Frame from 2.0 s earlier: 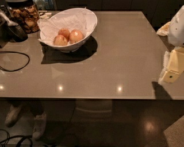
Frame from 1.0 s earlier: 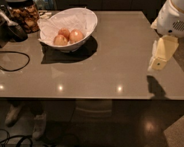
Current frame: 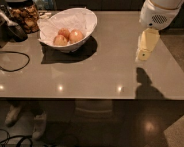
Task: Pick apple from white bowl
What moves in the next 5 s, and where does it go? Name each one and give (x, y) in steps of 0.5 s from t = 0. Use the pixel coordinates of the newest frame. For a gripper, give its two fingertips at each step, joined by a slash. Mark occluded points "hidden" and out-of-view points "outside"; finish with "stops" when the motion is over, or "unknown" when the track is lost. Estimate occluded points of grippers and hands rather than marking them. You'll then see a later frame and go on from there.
robot gripper: (141, 62)/(138, 57) (132, 55)/(130, 50) (119, 42)/(117, 38) (116, 39)/(115, 35) (111, 36)/(110, 32) (104, 31)/(103, 27) (97, 26)/(96, 23) (89, 28)/(89, 23) (83, 28)/(83, 23) (79, 29)/(79, 24) (77, 30)/(78, 26)

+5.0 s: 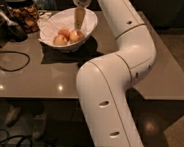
robot gripper: (77, 30)/(78, 26) (76, 33)/(77, 28) (75, 34)/(76, 29) (75, 36)/(75, 30) (75, 38)/(76, 32) (75, 40)/(76, 33) (75, 42)/(76, 34) (75, 42)/(76, 35) (75, 43)/(76, 35) stops

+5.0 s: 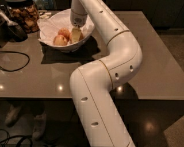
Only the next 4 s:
red-yellow apple: (76, 36) (76, 36) (76, 36) (76, 37) (76, 38) (75, 36) (72, 33) (71, 31) (69, 30)
robot gripper: (75, 44)/(76, 36) (75, 44)/(76, 36) (75, 44)/(76, 36) (74, 43)/(75, 37) (74, 43)/(75, 37) (73, 42)/(74, 36) (72, 38)/(73, 32) (71, 37)/(72, 30) (69, 36)/(70, 29)

